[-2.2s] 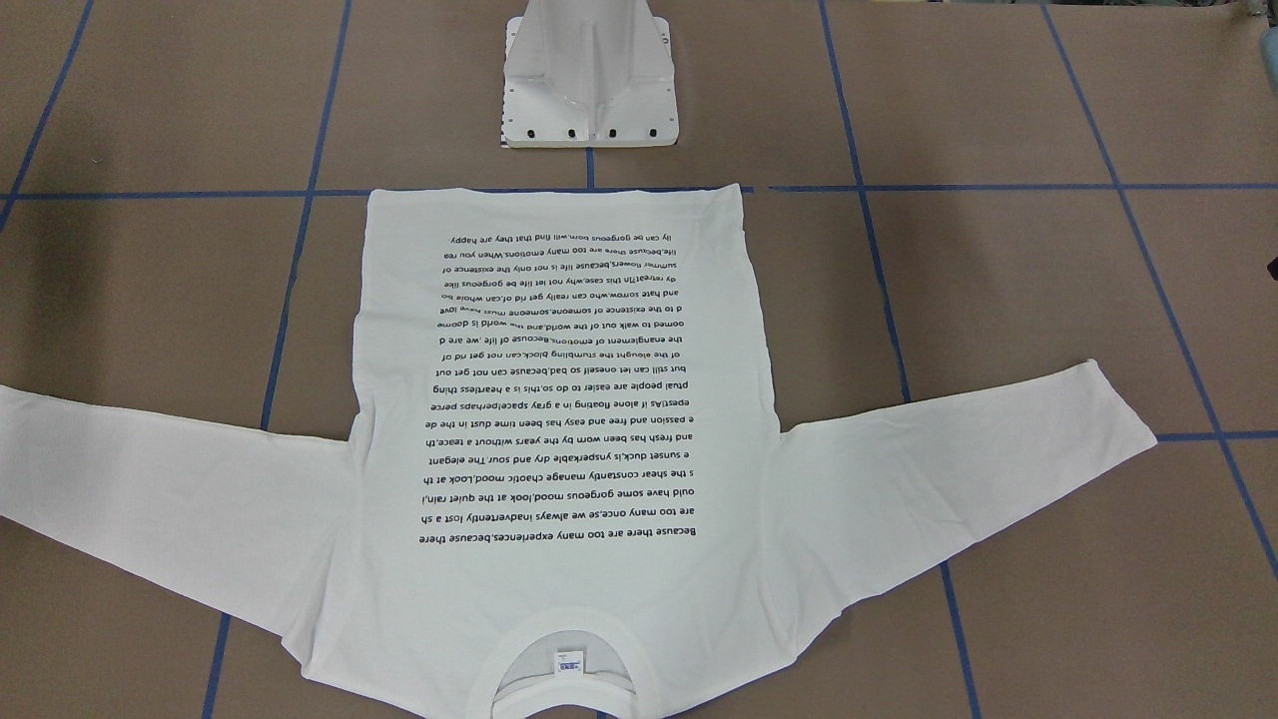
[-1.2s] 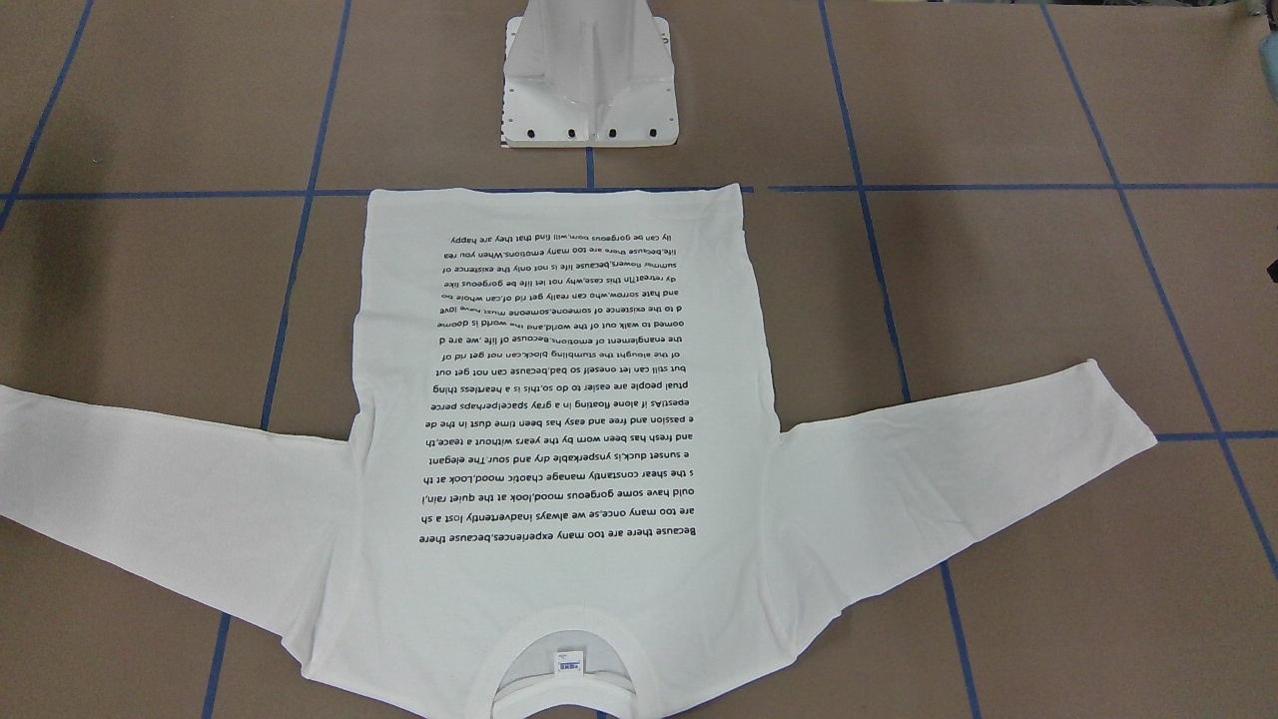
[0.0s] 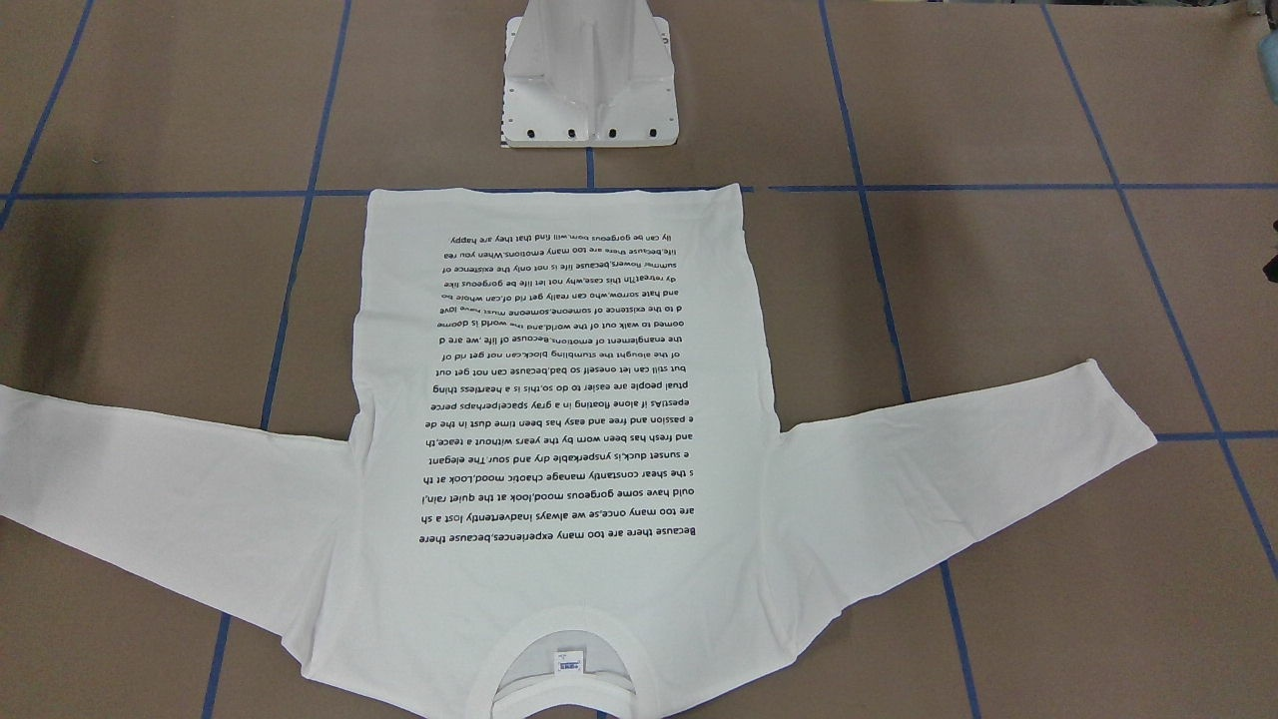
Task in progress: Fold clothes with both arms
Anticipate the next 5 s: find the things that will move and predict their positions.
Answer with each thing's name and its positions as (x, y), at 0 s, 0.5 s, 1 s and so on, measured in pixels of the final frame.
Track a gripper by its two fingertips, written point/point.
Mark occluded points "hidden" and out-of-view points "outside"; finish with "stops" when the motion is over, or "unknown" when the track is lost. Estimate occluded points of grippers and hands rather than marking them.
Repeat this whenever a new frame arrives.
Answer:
robot's left gripper: outside/(1270, 278) outside/(1271, 279) outside/(1270, 277) outside/(1270, 275) outside/(1271, 275) outside/(1271, 273) outside/(1271, 268) outside/(1272, 258) outside/(1271, 253) stops
robot's right gripper: outside outside outside outside outside outside outside outside outside outside (104, 475)/(103, 475)

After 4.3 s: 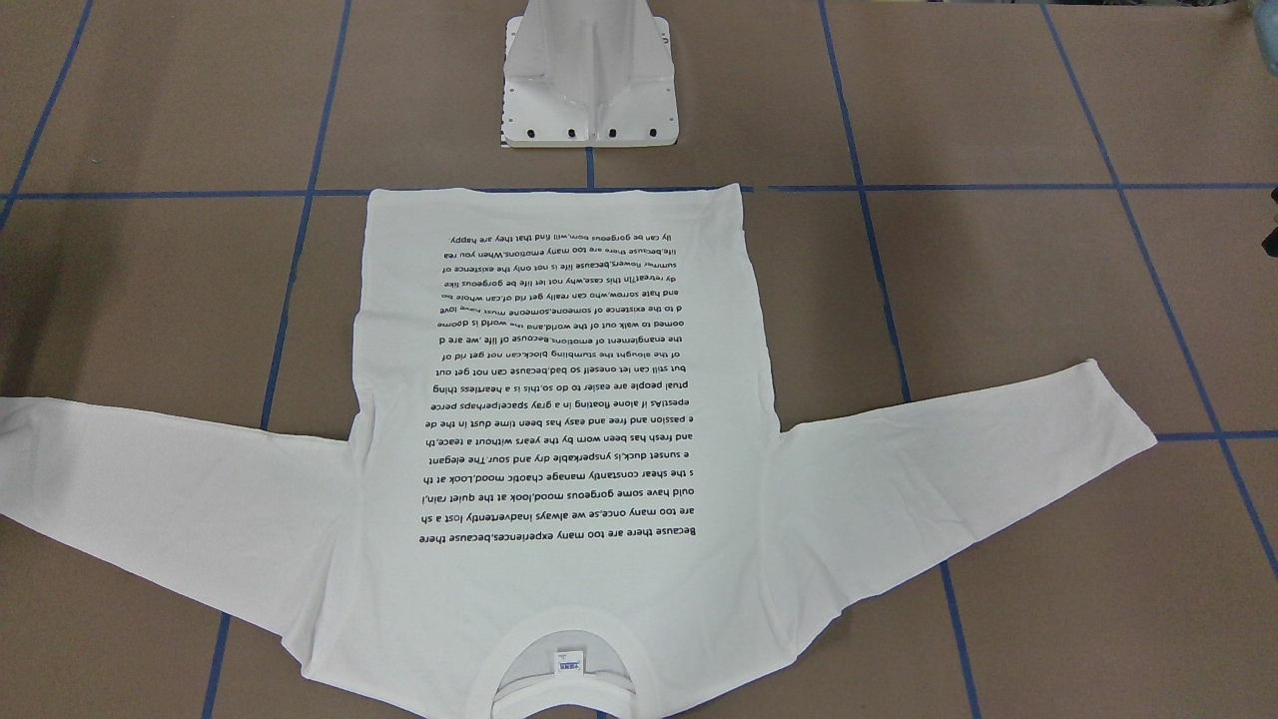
white long-sleeve printed shirt: (555, 471) (568, 471) (581, 471) (591, 470) (599, 469) stops
robot's left gripper: outside/(1270, 253) outside/(1264, 252) outside/(1260, 252) outside/(1260, 257) outside/(1262, 264) outside/(1262, 266) outside/(1241, 271) outside/(1228, 289) (1268, 385)/(1196, 369) (1175, 401)/(1111, 391) (1163, 420)/(1104, 410)
robot's right gripper: outside (25, 472)/(24, 471) (266, 484)/(265, 483) (507, 484)/(506, 484) (659, 443)/(657, 443) (723, 418)/(721, 418) (756, 412)/(755, 412) (778, 410)/(745, 407) (799, 372)/(722, 371) (700, 335)/(627, 337) (612, 296)/(544, 302)

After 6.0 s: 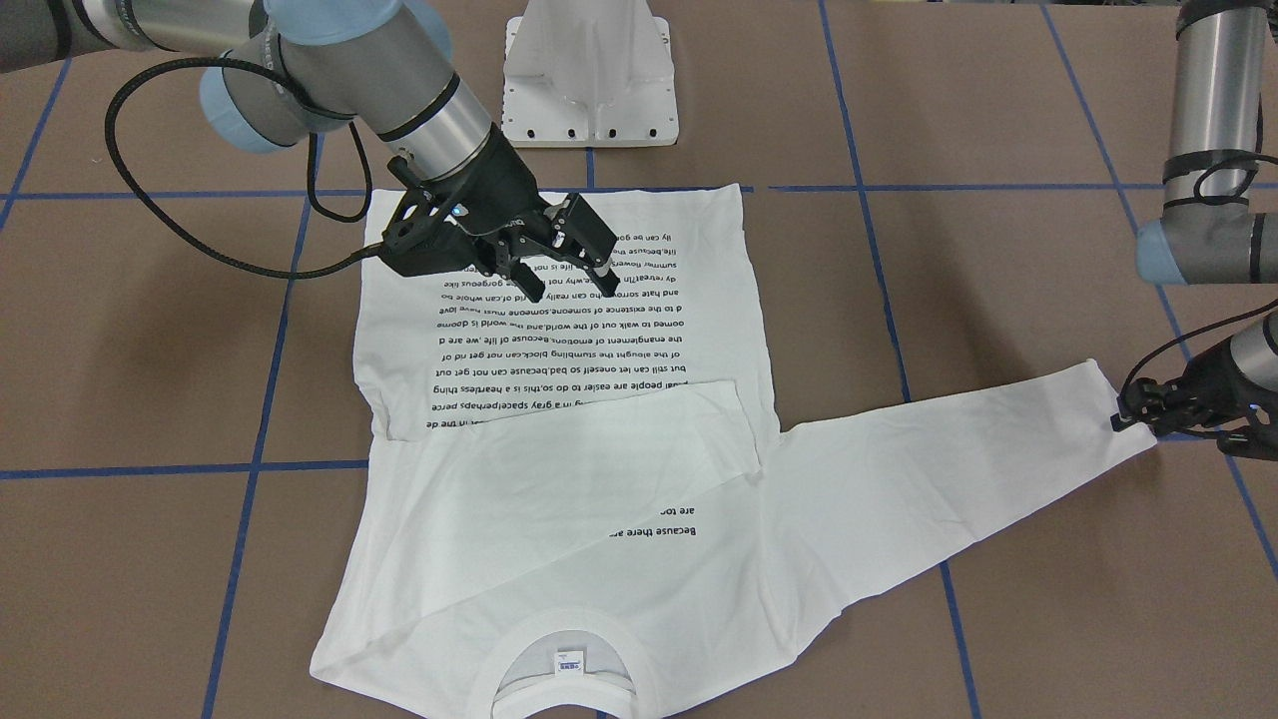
white long-sleeve printed shirt: (609, 467) (609, 467) (609, 467) (609, 467) (608, 467) (608, 467) (604, 467) (591, 466) (578, 464) (564, 460) (553, 457)
robot's left gripper: (1155, 431)/(1113, 425) (1140, 430)/(1138, 430) (1157, 434)/(1152, 434) (1168, 436)/(1131, 432) (1153, 434)/(1123, 431) (1137, 432)/(1135, 432) (1104, 434)/(1103, 433) (932, 410)/(931, 410) (630, 366)/(628, 366) (384, 333)/(382, 332) (352, 325)/(350, 325)
robot's right gripper: (611, 292)/(544, 298) (612, 292)/(545, 298) (612, 293)/(545, 298) (612, 292)/(545, 297) (611, 293)/(544, 298) (611, 293)/(544, 298) (602, 289)/(535, 295) (475, 289)/(412, 293) (285, 296)/(225, 299) (226, 299)/(169, 297) (206, 304)/(150, 299)

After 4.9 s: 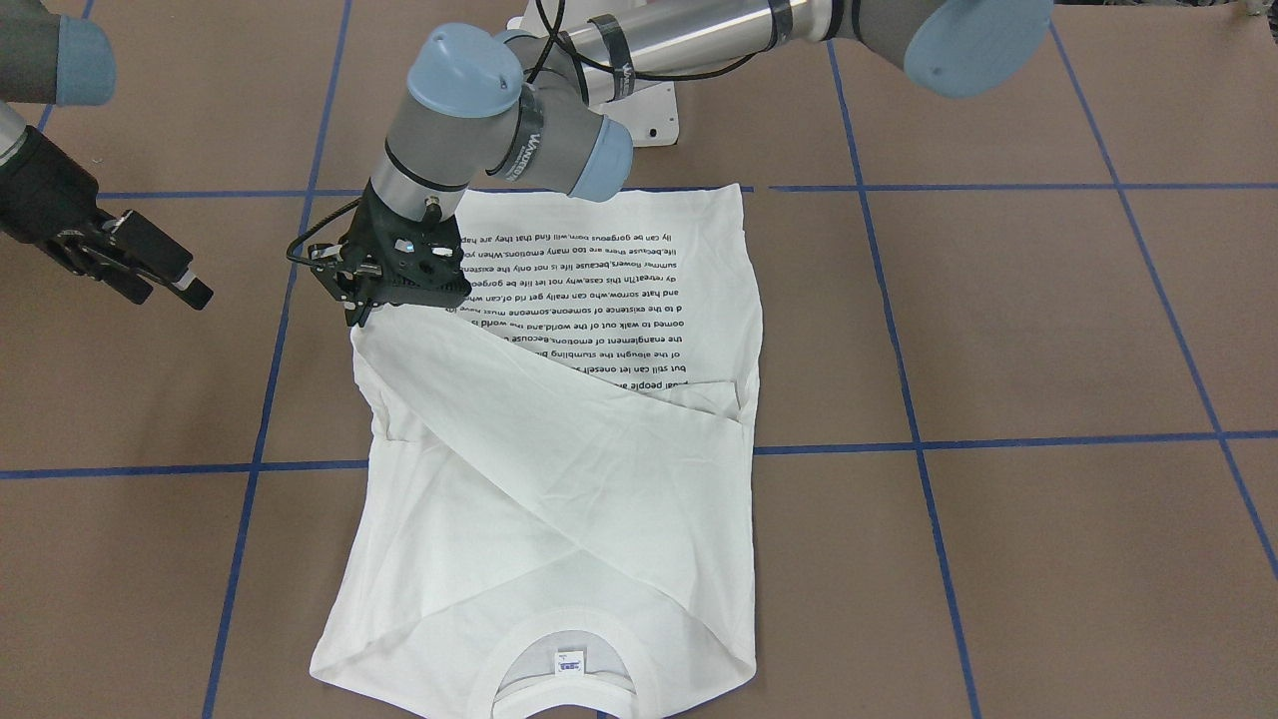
robot's left gripper: (353, 323)/(352, 323) (355, 331)/(337, 329) (422, 327)/(361, 320) (550, 335)/(494, 325) (596, 327)/(541, 314) (616, 324)/(561, 312) (634, 316)/(581, 303) (635, 315)/(582, 302) stops
robot's right gripper: (207, 303)/(151, 299) (209, 307)/(153, 302) (288, 296)/(232, 288) (398, 237)/(353, 223) (404, 198)/(366, 182) (400, 194)/(364, 177) (400, 198)/(368, 182) (394, 201)/(378, 193) stops

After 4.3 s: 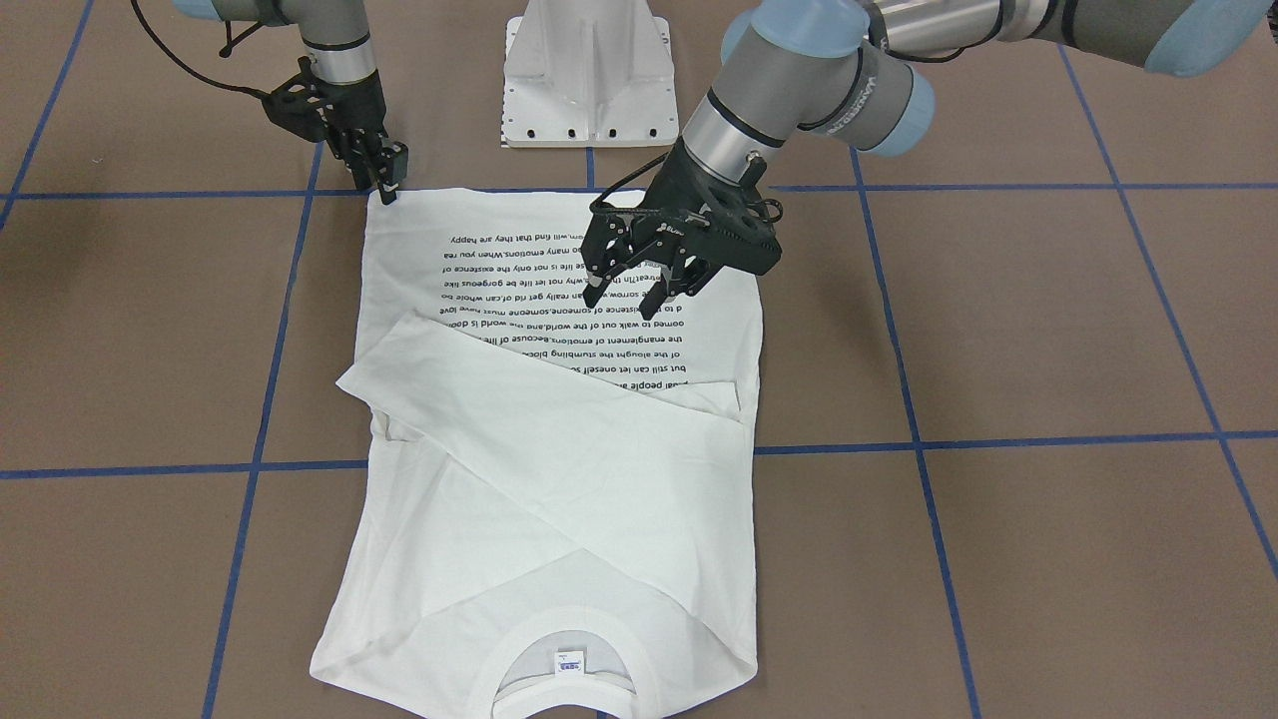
robot's left gripper: (641, 317)/(588, 304) (643, 317)/(591, 304) (648, 314)/(596, 302) (709, 265)/(663, 260) (750, 207)/(712, 215) (754, 183)/(719, 195) (750, 183)/(717, 195) (750, 188)/(721, 199) (742, 193)/(726, 199) (730, 188)/(729, 188) (721, 144)/(721, 145)
robot's right gripper: (390, 203)/(367, 191) (391, 202)/(373, 192) (387, 193)/(387, 193) (396, 179)/(396, 179) (400, 175)/(399, 174) (398, 176)/(398, 176) (398, 176)/(398, 176) (399, 176)/(398, 176) (399, 176)/(398, 176) (398, 176)/(398, 176) (409, 155)/(408, 154)

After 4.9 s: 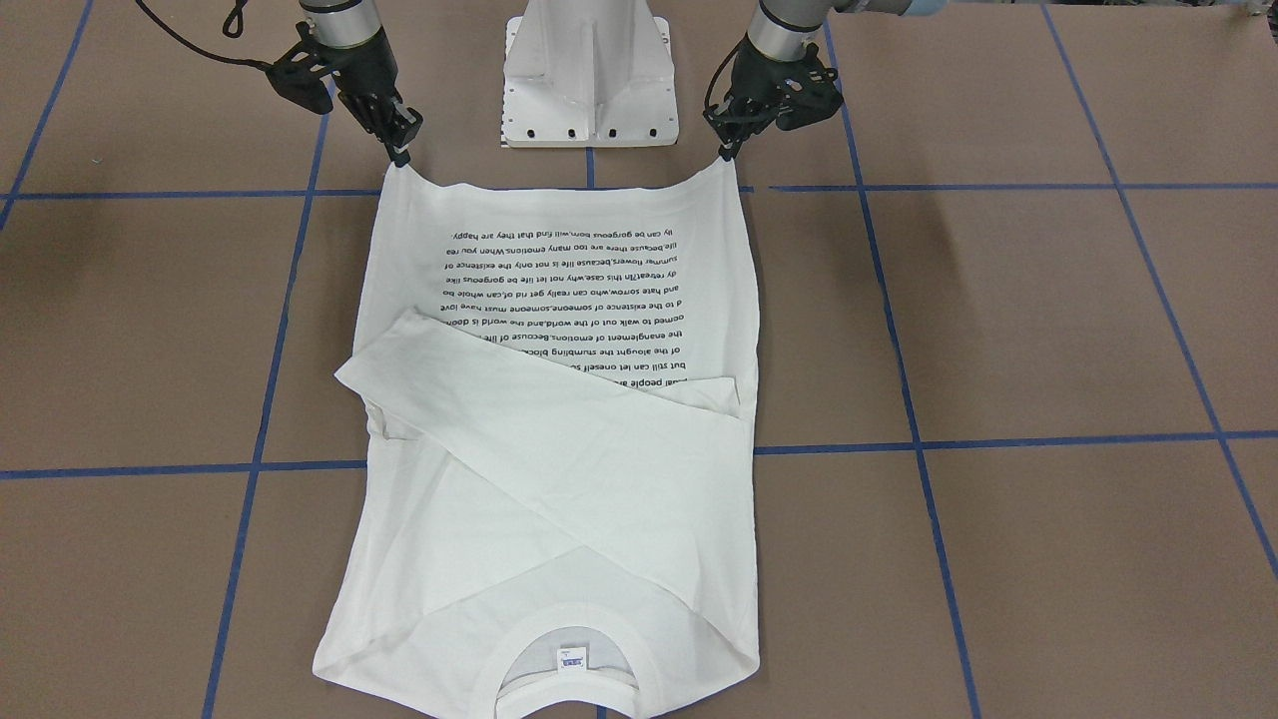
white long-sleeve printed shirt: (553, 449) (558, 430) (562, 411) (565, 418) (565, 448) (566, 464) (567, 480) (568, 489) (569, 493) stops
robot's left gripper: (723, 158)/(723, 158) (708, 104)/(708, 104) (708, 109)/(708, 109) (746, 182)/(746, 182) (774, 317)/(774, 317) (788, 434)/(788, 434) (796, 495)/(796, 495) (798, 520)/(798, 520) (806, 533)/(806, 533) (838, 551)/(831, 552) (863, 559)/(845, 563)
robot's right gripper: (404, 163)/(404, 163) (417, 123)/(417, 123) (395, 142)/(394, 142) (393, 195)/(392, 195) (365, 300)/(364, 300) (325, 408)/(325, 407) (324, 509)/(323, 508) (312, 551)/(312, 551) (318, 567)/(318, 567) (326, 579)/(316, 572) (349, 580)/(307, 554)

